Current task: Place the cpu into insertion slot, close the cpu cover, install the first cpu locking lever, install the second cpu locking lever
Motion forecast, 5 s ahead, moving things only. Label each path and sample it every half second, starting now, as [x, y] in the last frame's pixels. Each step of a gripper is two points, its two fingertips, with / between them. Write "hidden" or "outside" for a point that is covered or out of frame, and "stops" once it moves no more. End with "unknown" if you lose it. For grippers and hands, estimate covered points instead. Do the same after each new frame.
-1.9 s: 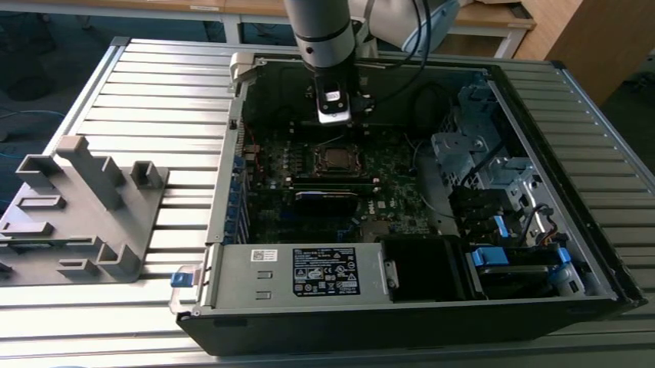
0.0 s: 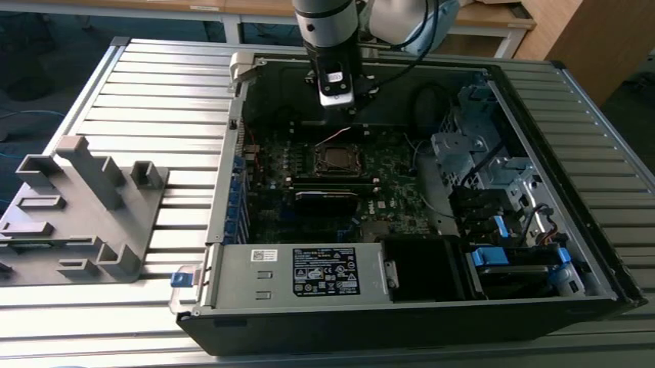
gripper: [351, 120]/[351, 120] [351, 116]/[351, 116] [352, 113]/[352, 113] [352, 109]/[352, 109] [353, 106]/[353, 106] [353, 102]/[353, 102] [354, 98]/[354, 98] [354, 94]/[354, 94] [355, 90]/[355, 90] [356, 86]/[355, 86] [356, 82]/[356, 82]

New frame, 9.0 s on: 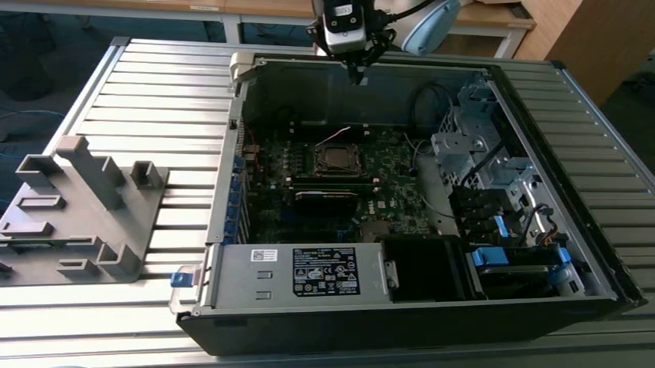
gripper: [357, 83]/[357, 83] [357, 83]/[357, 83] [357, 84]/[357, 84] [356, 86]/[356, 85] [356, 88]/[355, 88] [355, 90]/[355, 90] [355, 91]/[355, 91] [355, 92]/[355, 92] stops

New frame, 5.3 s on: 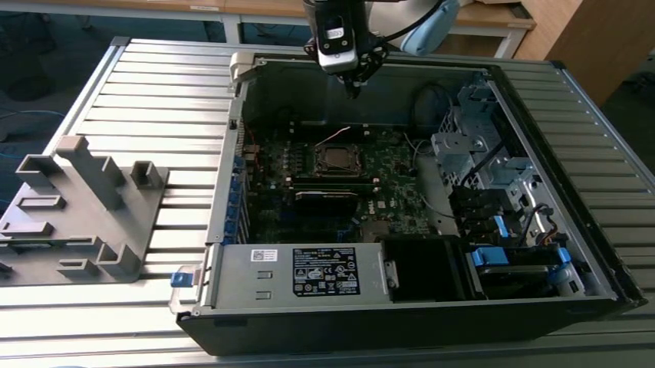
gripper: [355, 96]/[354, 96] [355, 98]/[354, 98] [355, 102]/[355, 102] [355, 107]/[354, 107] [354, 111]/[353, 111] [353, 113]/[353, 113] [346, 116]/[346, 116] [345, 118]/[344, 118] [344, 120]/[344, 120] stops

